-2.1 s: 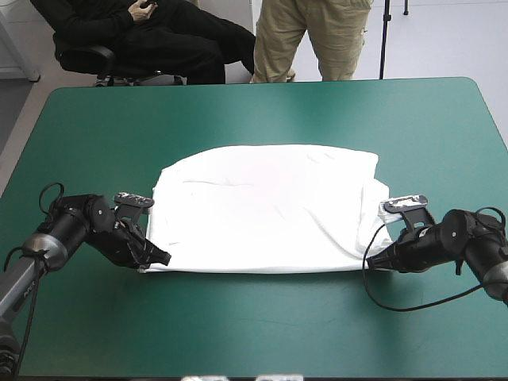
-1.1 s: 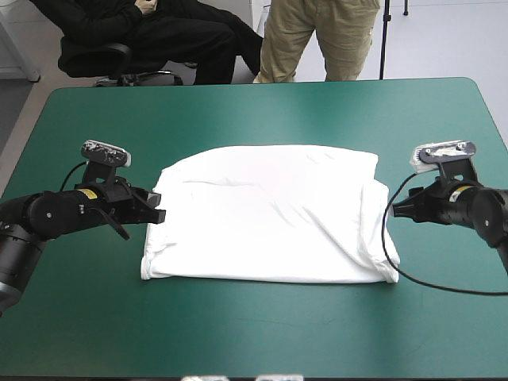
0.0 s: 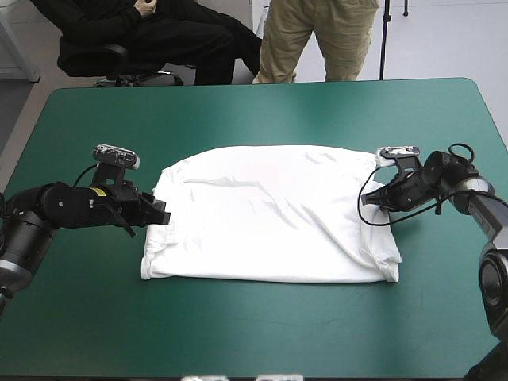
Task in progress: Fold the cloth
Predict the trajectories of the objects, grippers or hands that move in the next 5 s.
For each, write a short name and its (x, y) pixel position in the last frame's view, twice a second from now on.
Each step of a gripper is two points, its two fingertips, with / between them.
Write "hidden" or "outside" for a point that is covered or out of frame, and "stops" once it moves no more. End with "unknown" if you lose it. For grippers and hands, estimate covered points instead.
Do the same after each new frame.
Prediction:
left gripper: (165, 205)/(167, 221) (166, 208)/(167, 225) (161, 228)/(159, 247) (156, 249)/(152, 269) (153, 250)/(146, 277) (152, 260)/(147, 280) (148, 272)/(145, 277) (146, 277)/(143, 281) (145, 281)/(141, 285) (147, 271)/(143, 275) (155, 233)/(152, 237)
right gripper: (375, 198)/(378, 206) (382, 188)/(384, 192) (377, 194)/(376, 206) (372, 200)/(368, 220) (377, 212)/(371, 239) (378, 232)/(376, 257) (385, 257)/(388, 280) (386, 271)/(389, 287) (386, 284)/(389, 293) (385, 277)/(388, 281) (380, 232)/(383, 236)

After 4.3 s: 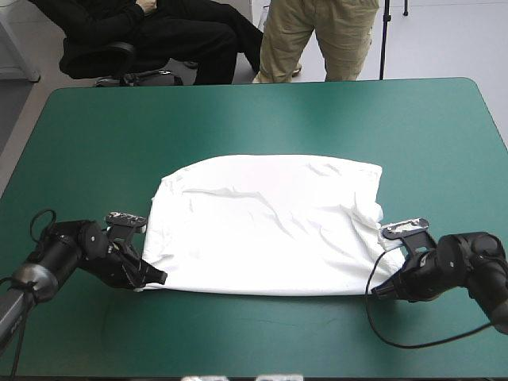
white cloth: (270, 229) (273, 216) (276, 203) (279, 190) (277, 190) (275, 190) (274, 190) (273, 189) (271, 187) (259, 183) (236, 181)
left gripper: (144, 284)/(140, 288) (152, 246)/(148, 251) (161, 208)/(157, 213) (169, 171)/(166, 175) (221, 171)/(219, 180) (263, 173)/(262, 184) (263, 184)/(260, 191) (263, 190)/(259, 194) (262, 190)/(258, 194) (235, 165)/(234, 176) (173, 111)/(178, 138)
right gripper: (387, 293)/(390, 297) (382, 248)/(385, 252) (377, 203)/(380, 207) (372, 158)/(375, 162) (386, 154)/(385, 166) (394, 154)/(391, 173) (376, 168)/(378, 189) (364, 179)/(367, 194) (356, 177)/(358, 182) (323, 158)/(325, 163) (254, 149)/(256, 154)

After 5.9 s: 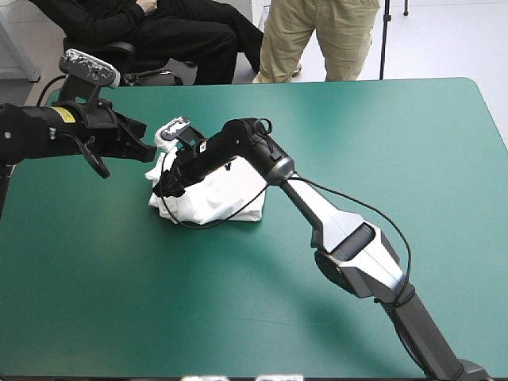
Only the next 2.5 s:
white cloth: (206, 187) (205, 187) (205, 187) (228, 187) (332, 195) (430, 206)
right gripper: (162, 187)/(166, 194) (205, 176)/(212, 194) (254, 172)/(259, 192) (276, 186)/(278, 190) (377, 198)/(379, 203) (482, 221)/(484, 227)

